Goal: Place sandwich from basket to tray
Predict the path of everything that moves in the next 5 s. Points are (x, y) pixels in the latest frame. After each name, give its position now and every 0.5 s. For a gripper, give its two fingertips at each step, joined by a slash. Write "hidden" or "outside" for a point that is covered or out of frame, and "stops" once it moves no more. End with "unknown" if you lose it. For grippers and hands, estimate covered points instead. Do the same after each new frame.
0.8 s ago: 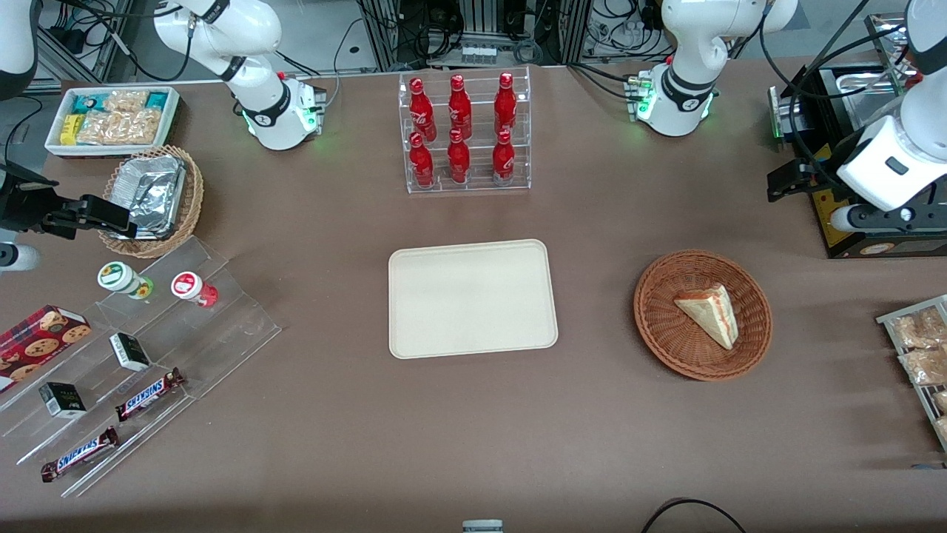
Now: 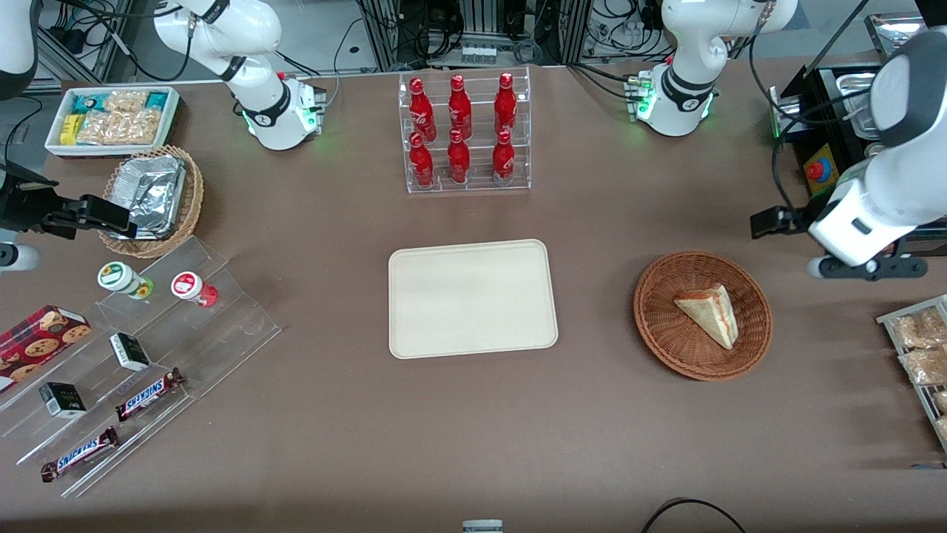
triangular sandwich: (712, 314) (712, 314) (712, 314) (712, 314) (712, 314) (712, 314) (712, 313) (682, 313) (612, 314) (544, 308) (499, 303)
gripper: (755, 233)/(811, 232) (731, 264)/(781, 263) (719, 282)/(762, 268) (722, 296)/(756, 273) (712, 308)/(739, 281) (704, 316)/(730, 288) (707, 305)/(717, 294) (695, 304)/(700, 300) (614, 294)/(620, 292) (534, 285)/(540, 284) (491, 284)/(497, 283)

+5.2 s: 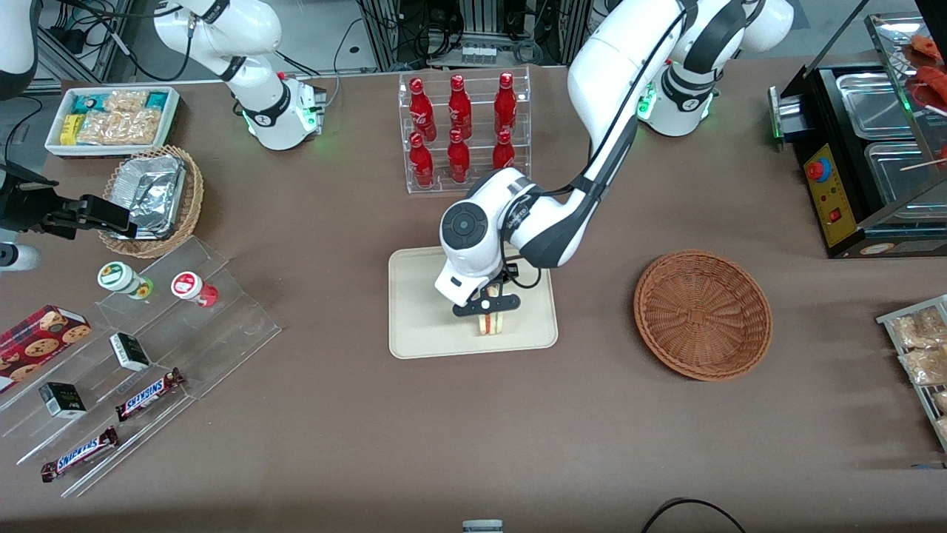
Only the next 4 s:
gripper: (487, 286)/(493, 285) (486, 289)/(493, 287) (470, 291)/(499, 284) (471, 295)/(513, 287) (534, 316)/(580, 307) (609, 313)/(658, 307) (686, 292)/(737, 292) (732, 260)/(785, 261) (761, 219)/(818, 219)

